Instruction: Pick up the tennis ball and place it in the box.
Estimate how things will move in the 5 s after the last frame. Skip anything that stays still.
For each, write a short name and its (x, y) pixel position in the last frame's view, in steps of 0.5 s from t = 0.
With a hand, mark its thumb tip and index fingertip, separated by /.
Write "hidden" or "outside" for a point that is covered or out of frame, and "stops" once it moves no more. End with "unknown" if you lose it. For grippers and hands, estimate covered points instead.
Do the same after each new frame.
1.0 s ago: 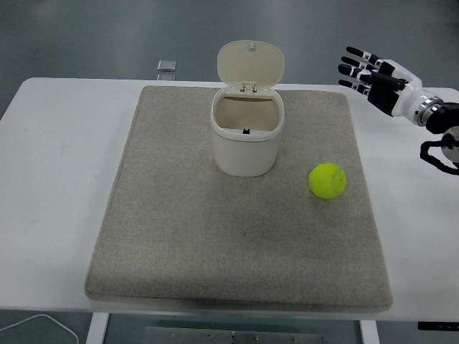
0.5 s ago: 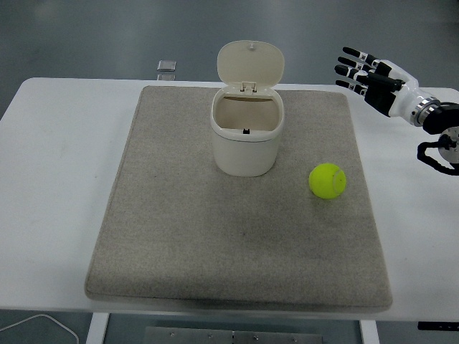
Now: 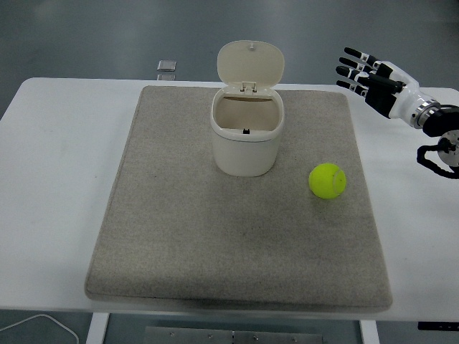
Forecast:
yellow tennis ball: (327, 181) (327, 181) (327, 181) (327, 181) (327, 181) (327, 181) (327, 181) (327, 181) (329, 172) (330, 149) (301, 104)
black and white robot hand: (337, 70)/(345, 50) (339, 76)/(345, 54) (346, 100)/(348, 67) (347, 137)/(336, 95) (347, 171)/(322, 126) (346, 192)/(315, 149) (338, 201)/(309, 157) (333, 202)/(306, 162) (333, 191)/(310, 160) (334, 168)/(311, 137) (306, 127)/(278, 91)

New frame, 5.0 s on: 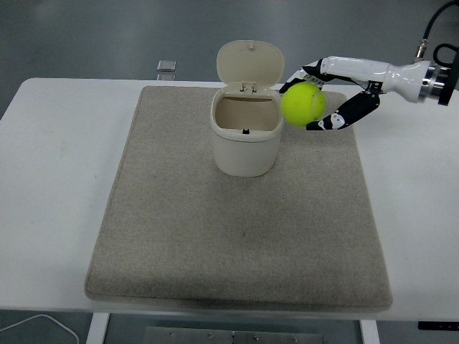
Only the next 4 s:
yellow tennis ball: (303, 104) (269, 101) (260, 102) (256, 102) (253, 115) (250, 130) stops
black and white robot hand: (307, 127)/(280, 91) (274, 123)/(247, 88) (264, 123)/(239, 89) (260, 123)/(235, 89) (261, 123)/(233, 81) (268, 123)/(239, 78) (306, 105)/(283, 54) (318, 87)/(317, 49) (325, 72)/(329, 46)

